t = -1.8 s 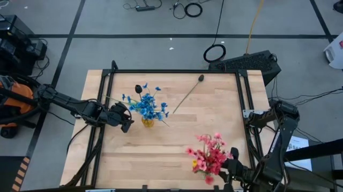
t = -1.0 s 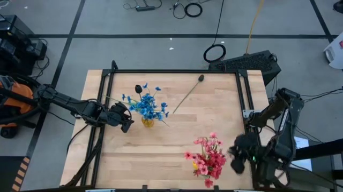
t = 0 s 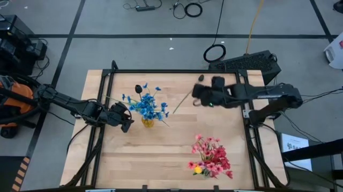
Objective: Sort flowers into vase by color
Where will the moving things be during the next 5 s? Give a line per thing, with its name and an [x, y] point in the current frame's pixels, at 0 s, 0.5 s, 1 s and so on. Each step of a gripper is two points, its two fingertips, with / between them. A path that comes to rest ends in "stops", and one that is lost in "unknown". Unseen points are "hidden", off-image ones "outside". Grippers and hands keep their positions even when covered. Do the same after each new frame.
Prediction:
black tulip: [191, 92] [191, 92] [191, 92] [191, 92] [190, 91] [186, 93] [182, 83] [160, 98] [151, 108] [144, 113] [136, 117]
robot's right gripper: [201, 91]/[201, 91] [194, 85]/[194, 85] [191, 91]/[192, 91] [189, 89]/[193, 91] [190, 92]/[192, 92] [184, 94]/[184, 94] [183, 87]/[183, 87] [160, 104]/[160, 104] [146, 113]/[146, 113] [143, 111]/[143, 111] [133, 118]/[133, 118]

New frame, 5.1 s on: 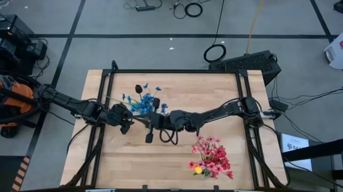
black tulip: [135, 118] [136, 116] [138, 114] [140, 112] [144, 108] [144, 109] stops
robot's left gripper: [131, 117]/[134, 122] [131, 117]/[134, 122] [131, 117]/[134, 122] [131, 117]/[134, 122] [131, 117]/[135, 122] [131, 117]/[135, 122] [131, 118]/[134, 123] [131, 118]/[134, 123] [127, 111]/[131, 116] [129, 107]/[132, 112] [131, 102]/[135, 107]
robot's right gripper: [133, 117]/[133, 117] [135, 112]/[135, 112] [137, 112]/[137, 112] [141, 112]/[141, 112] [146, 110]/[146, 110] [146, 110]/[147, 109] [149, 112]/[150, 108] [161, 128]/[162, 124] [164, 134]/[166, 130] stops

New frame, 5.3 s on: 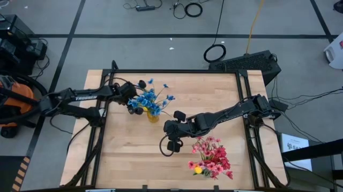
yellow tulip: [130, 104] [130, 104] [130, 104] [128, 99] [124, 86] [120, 73] [123, 70] [130, 74] [137, 78] [139, 78] [142, 79]
robot's left gripper: [131, 100]/[135, 105] [132, 101]/[135, 106] [132, 105]/[134, 110] [133, 100]/[133, 100] [130, 78]/[130, 79] [121, 65]/[121, 65] [120, 68]/[120, 68] [123, 73]/[123, 73] [144, 78]/[144, 79] [144, 79]/[144, 80] [146, 81]/[146, 82]
robot's right gripper: [166, 134]/[167, 130] [169, 134]/[170, 130] [169, 134]/[170, 130] [169, 134]/[170, 129] [174, 132]/[175, 128] [183, 116]/[185, 113] [195, 99]/[198, 96] [190, 97]/[192, 95] [162, 97]/[163, 93] [145, 92]/[148, 88] [144, 93]/[146, 89]

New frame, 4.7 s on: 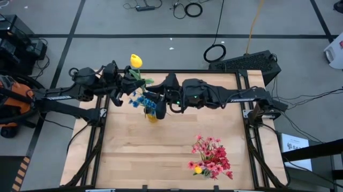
yellow tulip: [139, 78] [144, 79] [145, 81] [145, 82] [169, 72] [207, 85] [225, 118] [220, 149] [215, 179] [213, 183] [214, 172]
robot's left gripper: [145, 80]/[145, 81] [148, 82]/[148, 82] [150, 82]/[150, 83] [150, 82]/[149, 85] [147, 85]/[145, 90] [154, 96]/[154, 102] [155, 109]/[155, 116] [155, 112]/[155, 118] [155, 116]/[155, 122] [155, 120]/[154, 126] [155, 120]/[154, 127]
robot's right gripper: [144, 94]/[146, 89] [144, 93]/[146, 89] [146, 92]/[146, 91] [148, 92]/[148, 92] [169, 86]/[169, 86] [208, 94]/[208, 94] [226, 126]/[226, 126] [237, 164]/[237, 164] [215, 190]/[215, 190] [209, 183]/[209, 183] [212, 170]/[212, 170]

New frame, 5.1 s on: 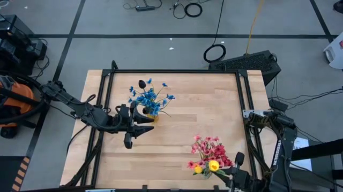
yellow tulip: [214, 169] [211, 171] [208, 173] [207, 175] [208, 172] [203, 172] stops
robot's right gripper: [212, 169]/[212, 169] [211, 167]/[211, 167] [207, 171]/[207, 171] [208, 174]/[209, 172] [209, 178]/[211, 171] [214, 181]/[215, 174] [230, 173]/[230, 167] [233, 141]/[233, 141] [218, 131]/[218, 131] [207, 128]/[207, 128] [215, 118]/[215, 118]

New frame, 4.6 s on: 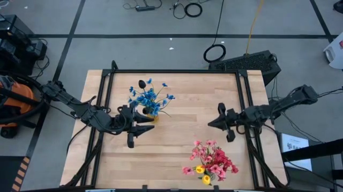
robot's left gripper: [154, 120]/[155, 126] [155, 122]/[155, 128] [155, 121]/[155, 127] [155, 121]/[155, 128] [150, 118]/[148, 125] [141, 124]/[138, 130] [135, 114]/[133, 120] [137, 108]/[137, 114] [135, 107]/[135, 112] stops
robot's right gripper: [208, 126]/[208, 126] [216, 118]/[216, 118] [218, 117]/[218, 117] [215, 120]/[215, 120] stops

